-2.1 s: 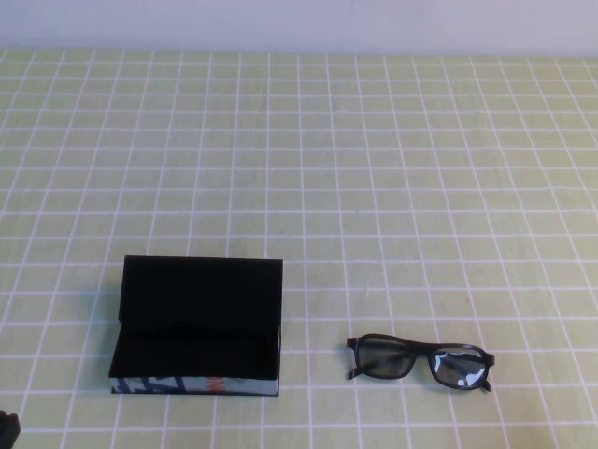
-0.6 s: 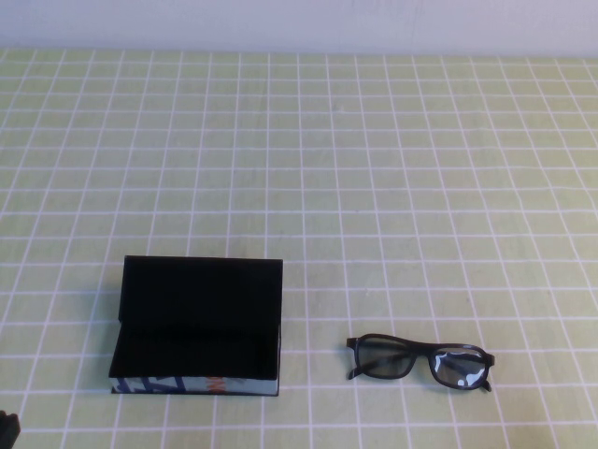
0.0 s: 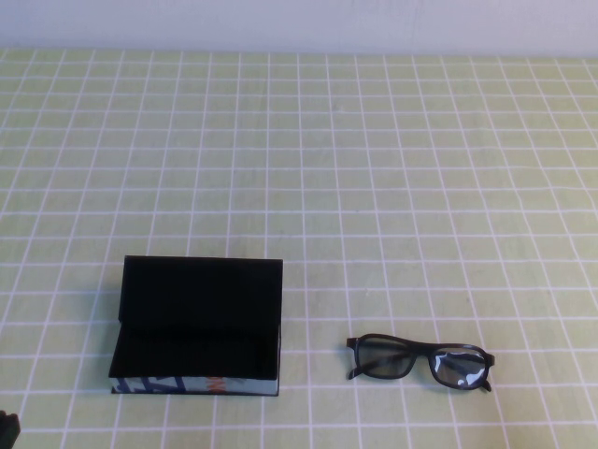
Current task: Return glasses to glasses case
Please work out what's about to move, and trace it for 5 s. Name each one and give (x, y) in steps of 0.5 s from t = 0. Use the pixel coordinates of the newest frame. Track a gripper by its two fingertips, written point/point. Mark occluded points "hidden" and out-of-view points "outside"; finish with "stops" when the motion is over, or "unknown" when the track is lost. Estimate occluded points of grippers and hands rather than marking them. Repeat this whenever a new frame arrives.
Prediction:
black glasses: (420, 361) (420, 361) (420, 361) (420, 361) (420, 361) (420, 361) (421, 358) (423, 353) (424, 352) (423, 351) (418, 347)
robot's right gripper: outside outside (571, 371)/(571, 371) (486, 348)/(486, 348) (428, 353)/(428, 346) (420, 362)/(422, 326) (417, 366)/(418, 332) (419, 365)/(419, 338) (422, 366)/(422, 345) (421, 361)/(422, 353) (416, 357)/(416, 351)

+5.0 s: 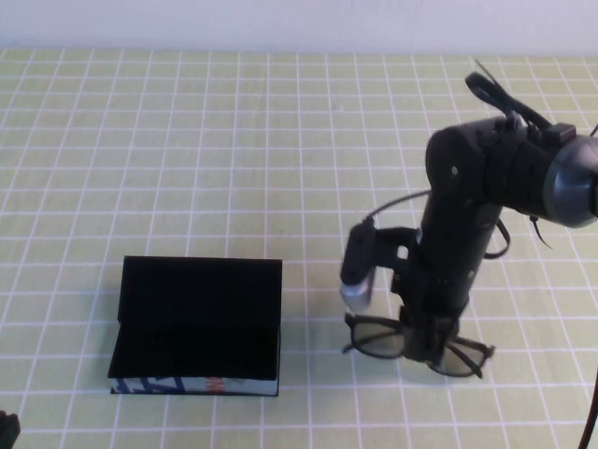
black glasses: (418, 347) (271, 314) (219, 317) (201, 328) (198, 335) (196, 341) (196, 341) (196, 339) (194, 336) stops
robot's right gripper: (416, 357)/(416, 351) (264, 311)/(264, 303) (207, 331)/(206, 323) (196, 336)/(196, 328) (197, 343)/(197, 336) (201, 352)/(201, 344) (201, 354)/(202, 346) (197, 358)/(198, 337) (189, 347)/(191, 324) (189, 345)/(191, 326) (187, 339)/(188, 337)

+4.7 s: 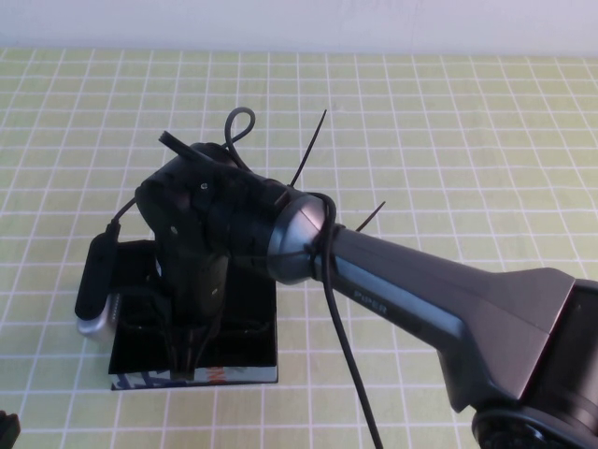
black glasses: (193, 336) (189, 334) (175, 332) (188, 341) (193, 346) (191, 348) (190, 351) (191, 356) stops
black glasses case: (195, 318) (193, 319) (187, 320) (188, 321) (188, 322) (189, 322) (189, 323) (191, 329) stops
robot's right gripper: (190, 337)/(191, 334) (181, 339)/(181, 337) (166, 331)/(166, 330) (187, 348)/(187, 347) (190, 357)/(191, 355) (189, 352)/(189, 351) (183, 353)/(183, 352) (184, 371)/(189, 339) (180, 355)/(186, 320) (207, 258)/(207, 256) (262, 206)/(262, 206)

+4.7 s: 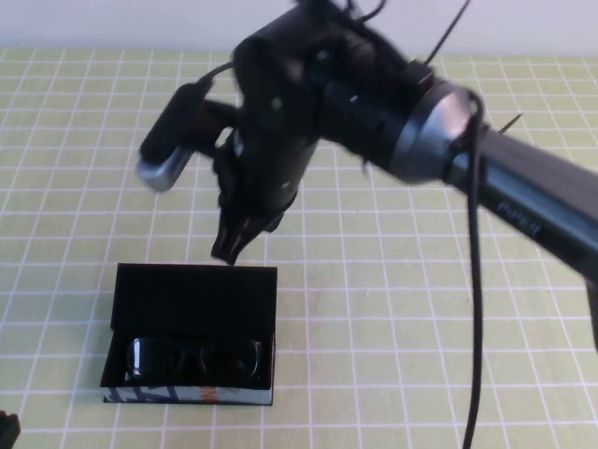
robot's left gripper: (10, 425)/(10, 425) outside outside (124, 419)/(124, 419) (166, 403)/(166, 403) (180, 390)/(180, 390) (175, 402)/(175, 402) (171, 399)/(171, 399) stops
robot's right gripper: (248, 225)/(248, 225) (262, 202)/(262, 202) (257, 202)/(257, 202) (257, 203)/(257, 203) (274, 194)/(274, 194) (268, 216)/(268, 216) (261, 203)/(261, 203) (252, 227)/(252, 227) (244, 240)/(244, 240) (249, 264)/(249, 264) (218, 280)/(218, 280)

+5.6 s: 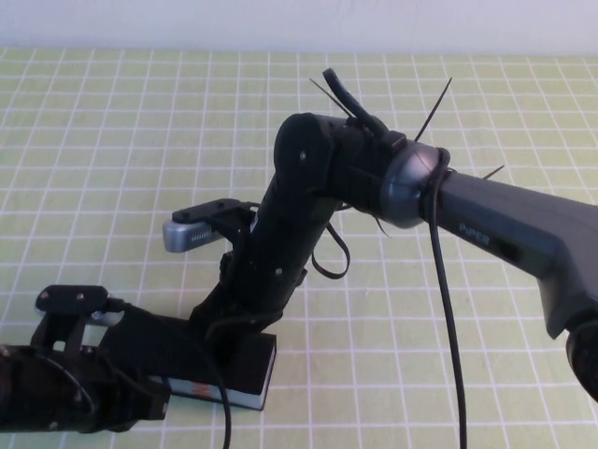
robot's left gripper: (167, 395)/(167, 395) (148, 380)/(148, 380) outside outside (0, 380)/(0, 380) (0, 380)/(0, 380) (0, 380)/(0, 380) (0, 381)/(0, 381) (0, 381)/(0, 381) outside outside
robot's right gripper: (223, 351)/(223, 351) (227, 353)/(227, 353) (289, 298)/(289, 298) (484, 409)/(484, 409) (542, 436)/(542, 436) outside outside outside outside stops

